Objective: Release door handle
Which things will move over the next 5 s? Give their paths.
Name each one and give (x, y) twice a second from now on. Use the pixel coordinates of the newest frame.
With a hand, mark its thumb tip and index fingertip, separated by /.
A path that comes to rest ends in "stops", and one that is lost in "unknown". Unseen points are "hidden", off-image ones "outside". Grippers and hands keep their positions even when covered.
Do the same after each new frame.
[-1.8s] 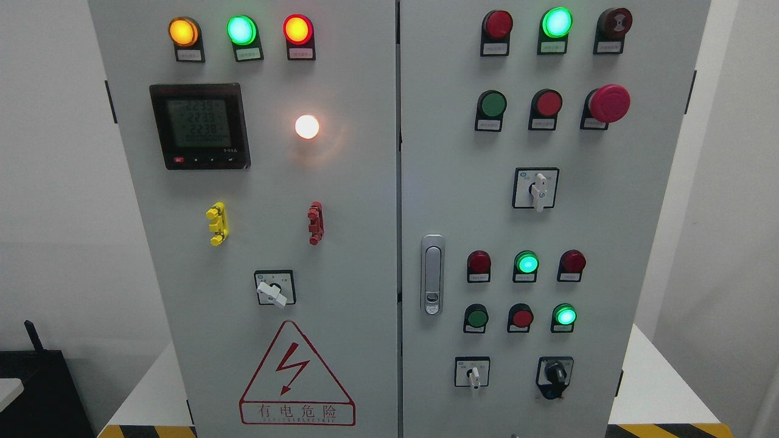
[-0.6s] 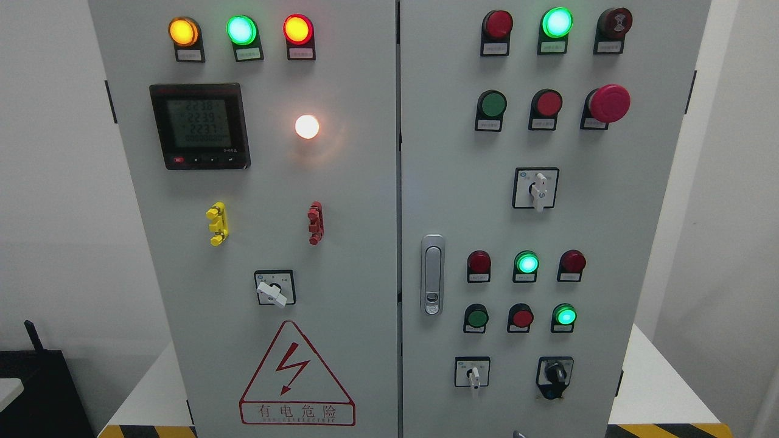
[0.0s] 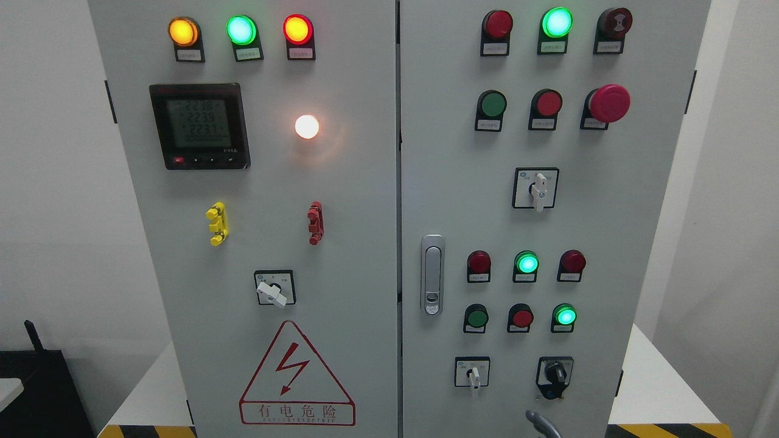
five-fingered robot hand: (489, 437)/(528, 414) (472, 437)/(513, 385) (455, 433)/(495, 360) (435, 421)/(464, 348) (426, 399)/(452, 329) (421, 385)/(445, 316) (411, 378)/(433, 312) (406, 373)/(428, 308) (410, 370)/(431, 306) stops

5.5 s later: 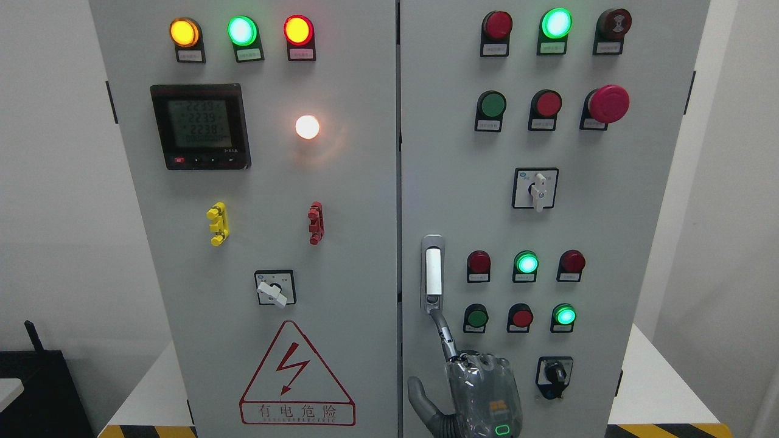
five-fingered robot hand: (413, 378)/(433, 310) (413, 374)/(435, 307) (409, 373)/(428, 317) (413, 367)/(433, 345) (420, 358)/(447, 369) (424, 348)/(461, 372) (428, 340)/(467, 365) (430, 331)/(469, 357) (430, 320)/(469, 347) (429, 312)/(467, 341) (426, 306)/(465, 336)

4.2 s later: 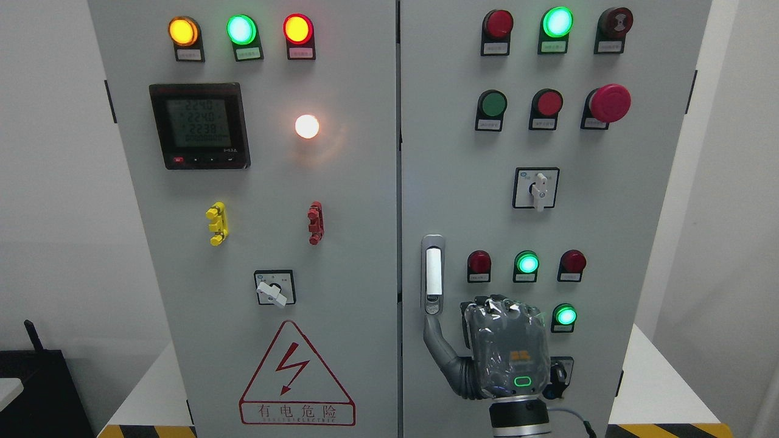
five-fingered robot hand: (431, 316)/(469, 344) (428, 310)/(467, 339) (425, 304)/(465, 334) (423, 300)/(462, 330) (422, 299)/(461, 328) (421, 297)/(460, 326) (421, 295)/(461, 324) stops

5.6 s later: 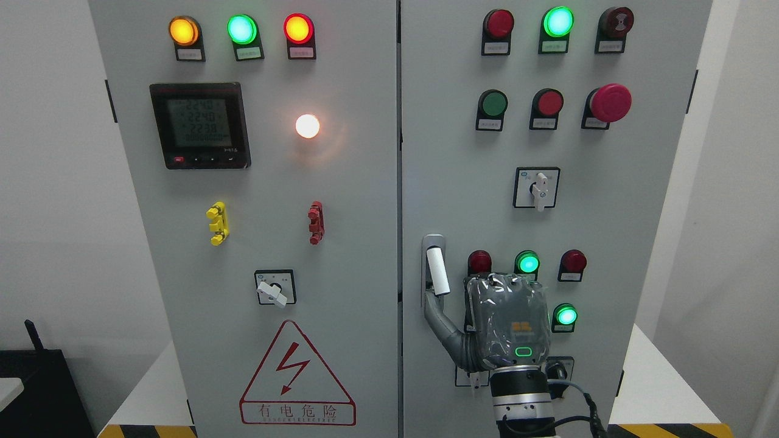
five-fingered robot hand: (430, 291)/(470, 322) (431, 290)/(472, 322) (432, 290)/(473, 322) (438, 288)/(480, 321) (442, 287)/(483, 321) (445, 287)/(486, 320) (447, 286)/(488, 319) (450, 283)/(490, 316) (452, 281)/(491, 314) stops

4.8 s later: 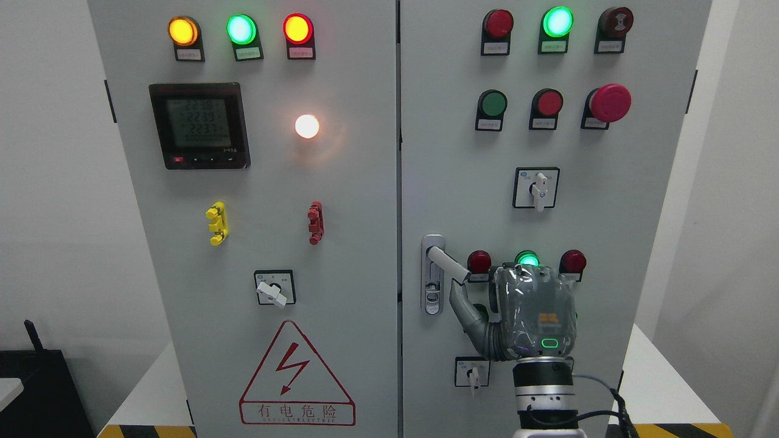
five-fingered robot hand: (455, 280)/(494, 311) (456, 277)/(495, 309) (459, 274)/(498, 304) (459, 272)/(498, 303) (460, 271)/(499, 301) (460, 272)/(499, 303) (462, 278)/(501, 311) (473, 297)/(507, 319) (488, 322)/(515, 326) (514, 335)/(533, 299) (541, 348)/(552, 271)

